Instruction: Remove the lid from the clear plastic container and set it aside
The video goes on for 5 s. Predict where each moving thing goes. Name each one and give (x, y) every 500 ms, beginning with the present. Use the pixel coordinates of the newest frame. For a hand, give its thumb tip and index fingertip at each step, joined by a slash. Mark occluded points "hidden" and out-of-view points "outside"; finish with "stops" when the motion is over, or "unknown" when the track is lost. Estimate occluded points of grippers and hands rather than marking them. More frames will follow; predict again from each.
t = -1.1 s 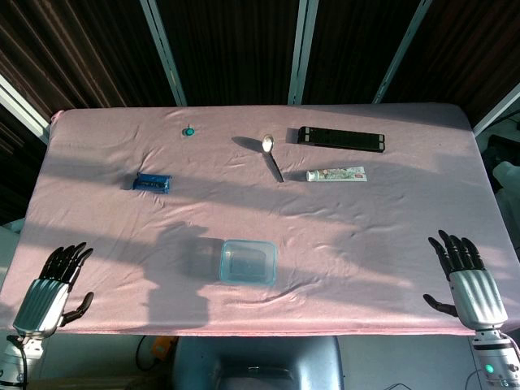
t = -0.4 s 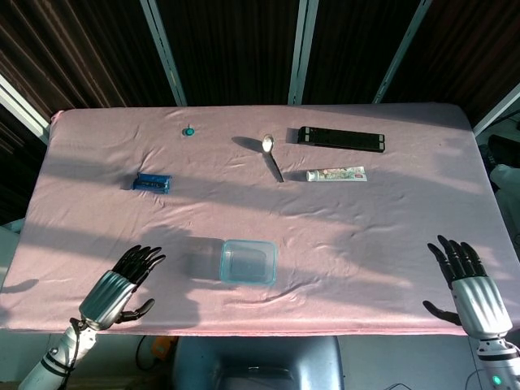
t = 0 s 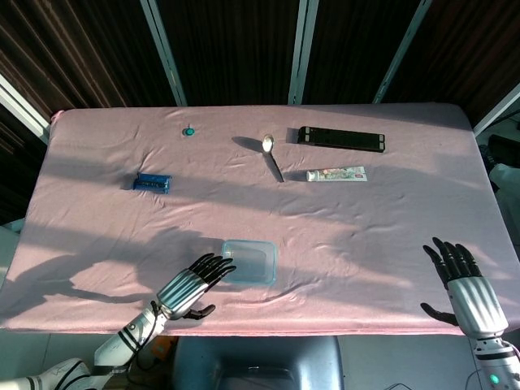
blue plastic lid: (248, 262) (248, 262) (248, 262) (259, 265) (268, 272) (273, 275) stops
clear plastic container: (248, 264) (248, 264) (248, 264) (259, 267) (268, 274) (272, 278) stops
left robot hand: (214, 306)/(236, 267) (236, 288)/(258, 253) (235, 284)/(256, 247) (246, 287)/(267, 250) (255, 294)/(276, 257) (260, 298)/(282, 262) (260, 297)/(282, 263) (258, 297)/(280, 265) stops
right robot hand: (421, 304)/(423, 246) (423, 303)/(427, 245) (423, 303)/(426, 245) (403, 305)/(396, 249) (372, 301)/(356, 253) (337, 296)/(318, 261) (300, 304)/(289, 288) (290, 304)/(285, 295) (292, 302)/(287, 293) (293, 301)/(290, 291) (294, 299)/(291, 290)

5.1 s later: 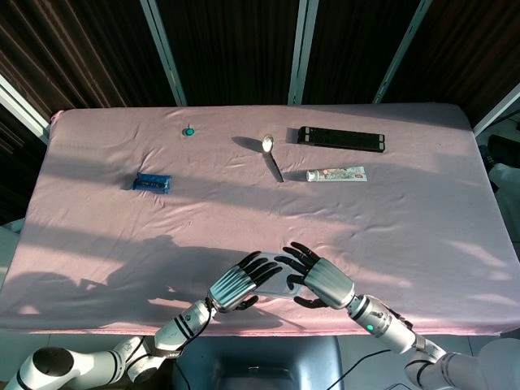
blue plastic lid: (273, 275) (273, 273) (273, 274) (273, 273) (272, 269) (271, 264) (291, 246) (324, 225) (335, 227) (336, 233) (335, 233)
left robot hand: (258, 297)/(282, 268) (257, 298)/(282, 269) (258, 300)/(282, 271) (258, 301)/(282, 272) (256, 300)/(281, 270) (254, 295)/(278, 265) (237, 283)/(259, 253) (213, 275)/(231, 243) (202, 272)/(218, 238) (190, 273)/(203, 236) (137, 287)/(143, 246)
right robot hand: (294, 298)/(292, 289) (292, 292)/(290, 283) (286, 290)/(284, 282) (287, 289)/(293, 286) (289, 284)/(294, 283) (290, 280)/(295, 281) (307, 264)/(313, 266) (337, 242)/(343, 247) (347, 247)/(351, 246) (359, 261)/(352, 238) (401, 280)/(394, 229)

